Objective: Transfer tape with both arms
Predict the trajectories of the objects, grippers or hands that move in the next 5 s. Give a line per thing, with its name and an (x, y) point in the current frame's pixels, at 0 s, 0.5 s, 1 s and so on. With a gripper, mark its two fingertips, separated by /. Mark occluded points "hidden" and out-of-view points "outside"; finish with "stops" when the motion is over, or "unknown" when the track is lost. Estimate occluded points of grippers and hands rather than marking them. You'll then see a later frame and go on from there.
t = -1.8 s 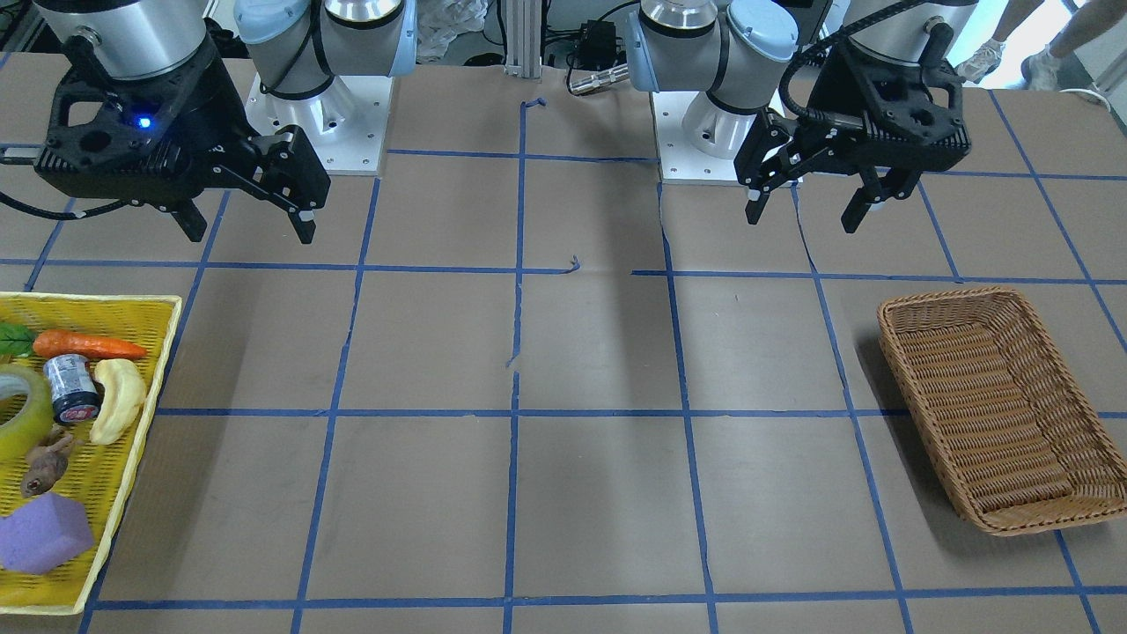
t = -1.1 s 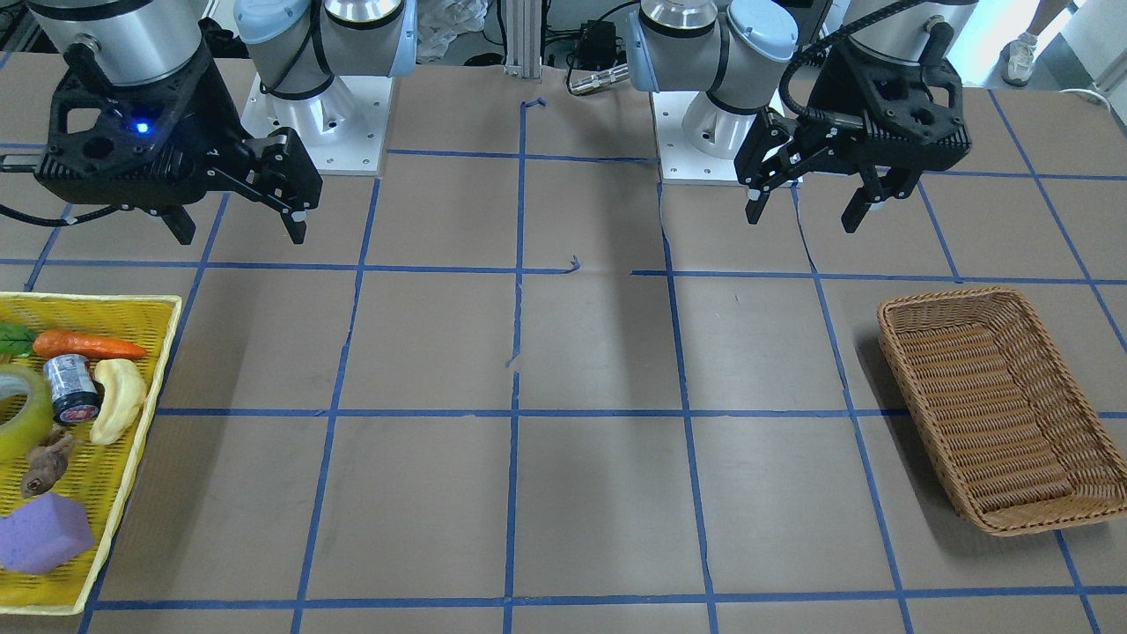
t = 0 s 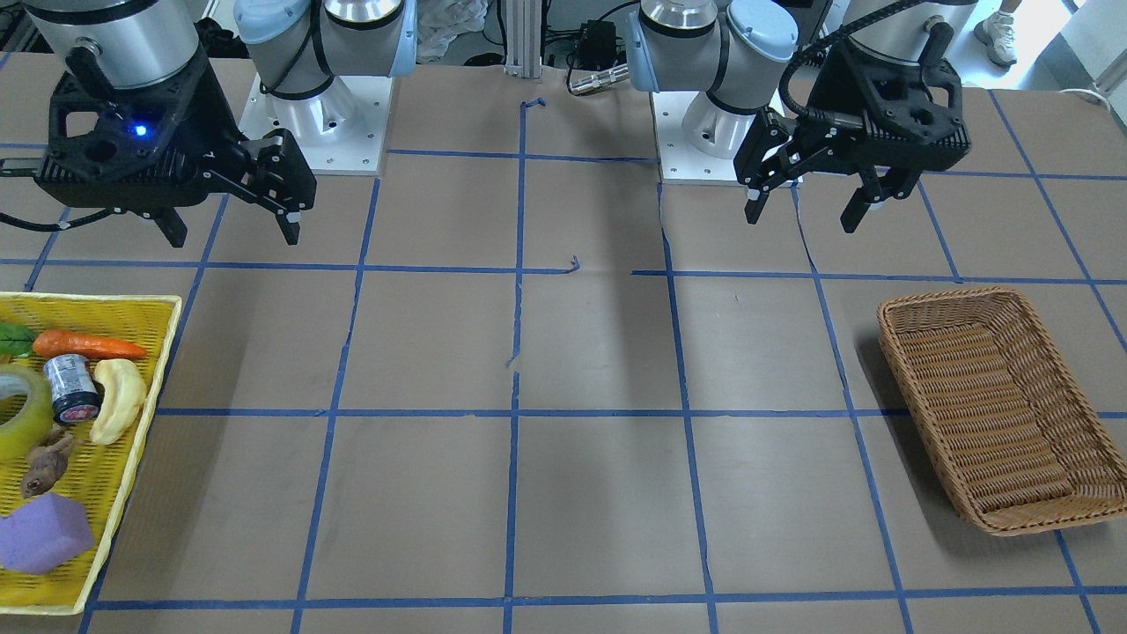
yellow tape roll: (7, 410) (7, 410) (7, 410) (7, 410) (7, 410) (7, 410) (7, 410) (3, 405) (12, 407) (96, 447) (339, 455)
robot's right gripper: (291, 237)/(187, 240) (284, 240)/(180, 242) (189, 269)/(79, 283) (17, 336)/outside outside outside outside outside outside (43, 462)/(19, 470) (305, 463)/(285, 466)

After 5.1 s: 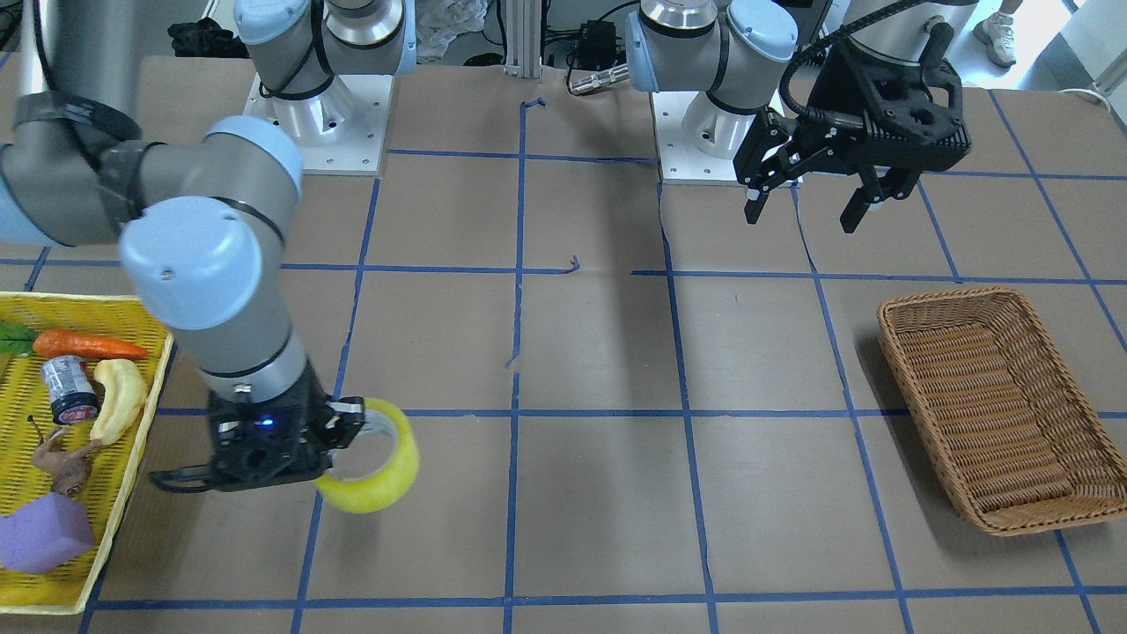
yellow tape roll: (364, 456) (420, 420) (476, 383) (521, 354) stops
robot's left gripper: (840, 228)/(752, 220) (840, 228)/(753, 220) (840, 227)/(752, 220) (841, 227)/(754, 220) (840, 232)/(753, 225) (778, 285)/(696, 283) (625, 354)/(552, 353) (568, 360)/(504, 355) (567, 358)/(504, 351) (566, 357)/(515, 352) (555, 358)/(542, 357)
robot's right gripper: (328, 458)/(309, 461) (466, 404)/(450, 406) (499, 361)/(485, 364) (505, 351)/(473, 356) (453, 351)/(375, 356) (289, 284)/(188, 283) (266, 270)/(161, 270) (276, 281)/(173, 283) stops

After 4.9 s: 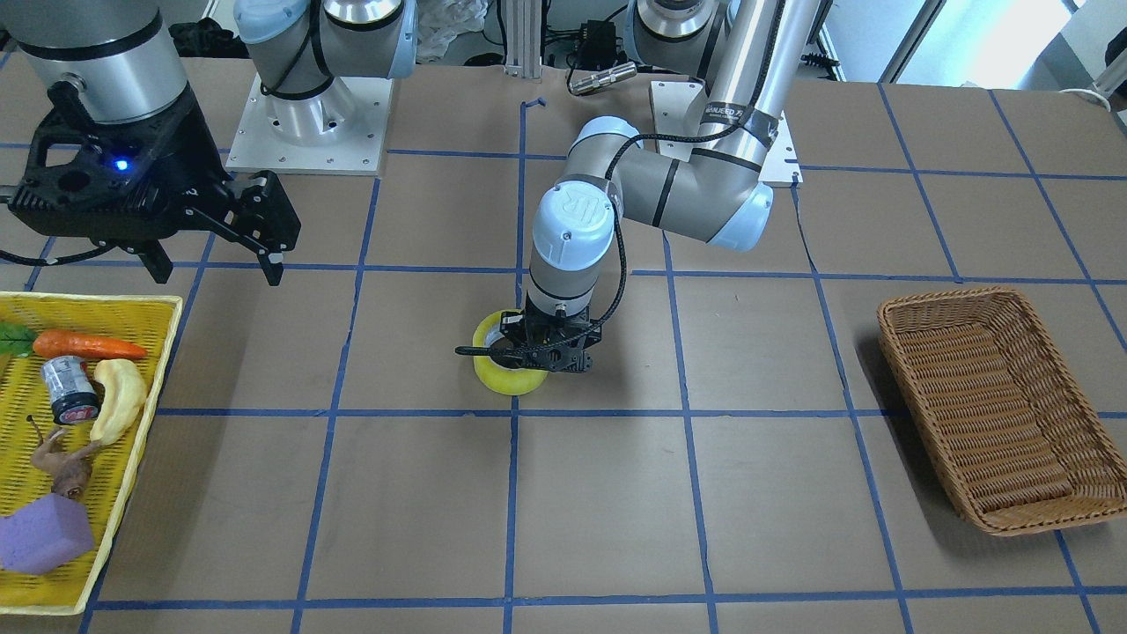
yellow tape roll: (512, 352) (570, 360) (703, 362) (949, 360) (966, 383) (984, 406) (990, 414) stops
robot's left gripper: (556, 357)/(535, 355) (605, 366)/(591, 365) (801, 365)/(785, 366) (1006, 360)/(990, 360) (1047, 392)/(1032, 390) (1037, 408)/(1018, 406) (1070, 400)/(1004, 393) (997, 365)/(920, 357) (852, 301)/(763, 292) (809, 253)/(714, 241) (839, 223)/(744, 214)

